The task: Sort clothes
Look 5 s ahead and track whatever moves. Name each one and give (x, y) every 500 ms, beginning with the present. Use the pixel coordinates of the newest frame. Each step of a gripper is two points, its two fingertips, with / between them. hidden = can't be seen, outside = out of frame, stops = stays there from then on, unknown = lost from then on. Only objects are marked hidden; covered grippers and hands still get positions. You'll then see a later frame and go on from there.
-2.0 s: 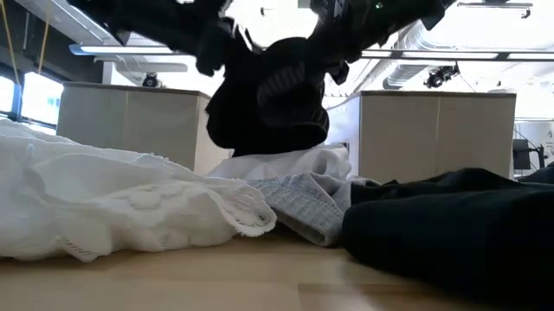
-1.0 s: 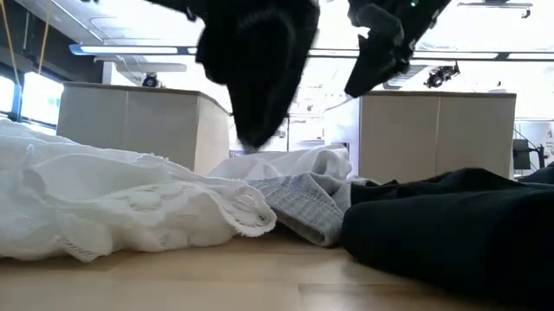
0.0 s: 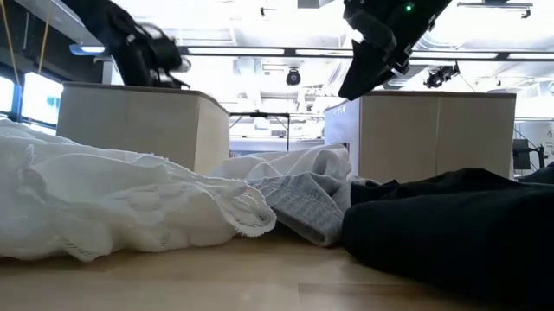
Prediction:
small black garment: (441, 197) (441, 197) (441, 197) (440, 202) (419, 148) (357, 92) (296, 91) (280, 102) (265, 71) (188, 12) hidden
dark drawstring shorts: (472, 240) (472, 240) (472, 240) (470, 242) (504, 212) (521, 196) stops
gray garment with waistband: (310, 206) (310, 206) (310, 206) (309, 206) (317, 194) (331, 201) (338, 210) stops
robot's left gripper: (162, 145)/(163, 145) (163, 140)/(171, 140) (184, 67)/(192, 63) (218, 24)/(220, 16) outside outside (281, 16)/(275, 12) (284, 99)/(282, 102) (273, 52)/(273, 52) outside (168, 112)/(168, 112)
robot's right gripper: (342, 95)/(349, 98) (343, 95)/(349, 98) (385, 67)/(376, 79) (462, 232)/(431, 232) (438, 168)/(437, 168) outside (286, 60)/(286, 60) (282, 55)/(282, 55) (325, 70)/(328, 76) (334, 92)/(336, 97) (336, 91)/(339, 97)

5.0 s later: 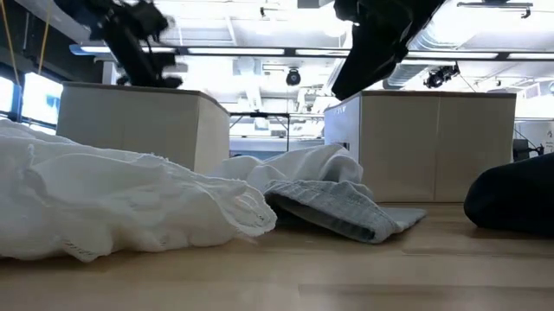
dark drawstring shorts: (521, 196) (521, 196) (521, 196) (521, 196) (521, 196) (521, 196) (524, 198) (514, 197) (508, 194) (486, 167) (428, 102)
gray garment with waistband: (338, 210) (338, 210) (338, 210) (338, 210) (338, 210) (338, 210) (338, 210) (338, 210) (338, 210) (333, 209) (321, 207)
plain white garment: (290, 178) (290, 178) (290, 178) (290, 178) (290, 178) (290, 178) (290, 178) (290, 178) (290, 178) (286, 178) (274, 179)
robot's left gripper: (168, 112)/(168, 112) (159, 119)/(169, 122) (165, 119)/(174, 121) (167, 154)/(172, 156) (179, 88)/(188, 83) (221, 47)/(223, 37) (248, 59)/(246, 50) (252, 75)/(249, 66) (250, 79)/(247, 71) (251, 72)/(246, 64) (259, 31)/(254, 22)
robot's right gripper: (336, 91)/(339, 97) (341, 85)/(343, 93) (340, 86)/(342, 92) (343, 85)/(344, 92) (389, 76)/(386, 88) outside outside outside outside (552, 233)/(544, 230) (404, 92)/(405, 97)

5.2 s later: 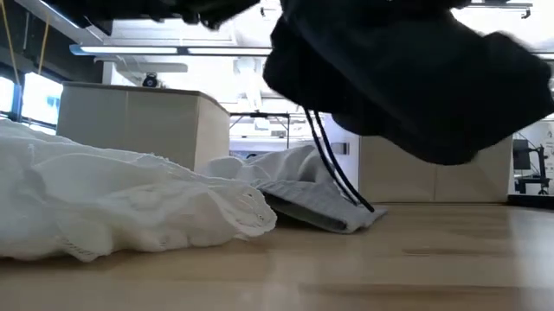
dark drawstring shorts: (405, 76) (361, 117) (316, 157) (314, 140) (314, 129) (276, 102) (182, 19) (152, 109) (157, 135) (162, 138) (164, 138)
beige fabric bin: (143, 143) (143, 143) (143, 143) (143, 143) (143, 143) (143, 143) (143, 143) (143, 143) (155, 145) (162, 145) (164, 145)
robot's left gripper: outside (283, 16)/(270, 10) (279, 122)/(269, 125) (270, 133)/(260, 129) (256, 143)/(254, 142) (256, 55)/(256, 55) outside (160, 96)/(161, 97) (175, 142)/(178, 142) (184, 82)/(193, 77) (139, 39)/(149, 27)
robot's right gripper: (374, 36)/(375, 41) (292, 100)/(293, 103) (283, 119)/(284, 122) (285, 95)/(285, 96) (284, 87)/(285, 90) (354, 30)/(360, 33) (377, 48)/(384, 48) (377, 51)/(384, 51) (373, 49)/(381, 49) (373, 49)/(380, 49) (377, 82)/(385, 77)

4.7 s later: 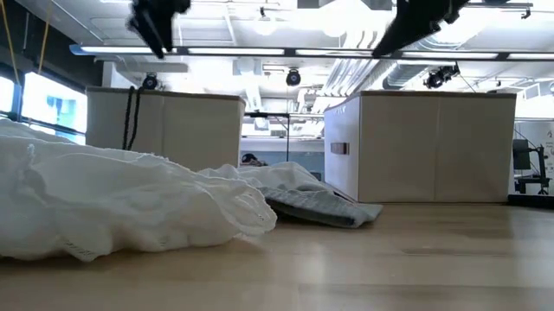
robot's left gripper: (162, 61)/(169, 55) (109, 70)/(123, 66) (127, 130)/(144, 133) (136, 127)/(139, 129) (159, 77)/(159, 77) (157, 82)/(158, 83) (134, 90)/(144, 92) (129, 66)/(139, 63) (122, 98)/(136, 91) (154, 102)/(165, 98) (190, 30)/(190, 30)
robot's right gripper: (375, 55)/(382, 53) (373, 80)/(381, 75) (366, 71)/(373, 67) (362, 67)/(369, 64) (356, 62)/(363, 59) (348, 63)/(354, 61) (347, 65)/(353, 64) (342, 74)/(348, 72) stops

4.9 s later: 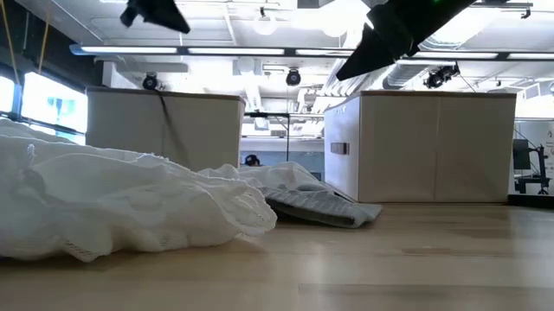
robot's left gripper: (188, 34)/(188, 34) (182, 40)/(182, 40) (121, 122)/(119, 121) (154, 142)/(162, 146) (171, 130)/(176, 130) (193, 69)/(193, 69) (184, 65)/(184, 65) (174, 118)/(177, 117) (154, 90)/(164, 82) (158, 120)/(163, 116) (154, 152)/(156, 153)
robot's right gripper: (339, 75)/(346, 73) (337, 72)/(344, 71) (329, 72)/(336, 70) (328, 73)/(334, 72) stops

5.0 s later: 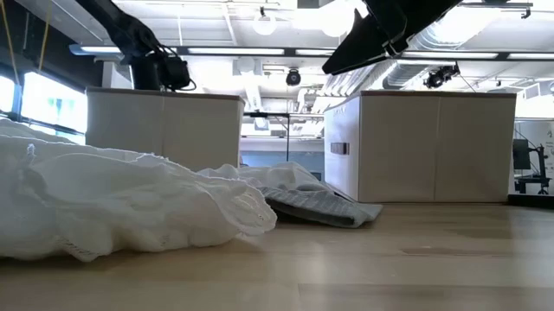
gray garment with waistband: (315, 206) (315, 206) (315, 206) (315, 206) (315, 206) (315, 206) (369, 189) (414, 141) (383, 29) hidden hidden
plain white garment: (267, 185) (267, 185) (267, 185) (267, 185) (267, 185) (267, 185) (291, 182) (318, 182) (331, 191) stops
robot's left gripper: (154, 152)/(156, 153) (159, 106)/(161, 106) (221, 132)/(223, 131) (217, 142)/(218, 142) (214, 69)/(214, 69) (188, 73)/(188, 73) (189, 86)/(189, 86) (189, 87)/(189, 87) (191, 82)/(191, 82) (192, 80)/(192, 80) (192, 75)/(192, 75)
robot's right gripper: (326, 69)/(332, 71) (326, 70)/(331, 72) (324, 71)/(330, 74) (325, 70)/(330, 73) (324, 85)/(325, 90) (315, 155)/(312, 162) (355, 242)/(357, 233) (409, 90)/(409, 91) (402, 9)/(402, 9) (386, 114)/(386, 114) (379, 187)/(381, 186)

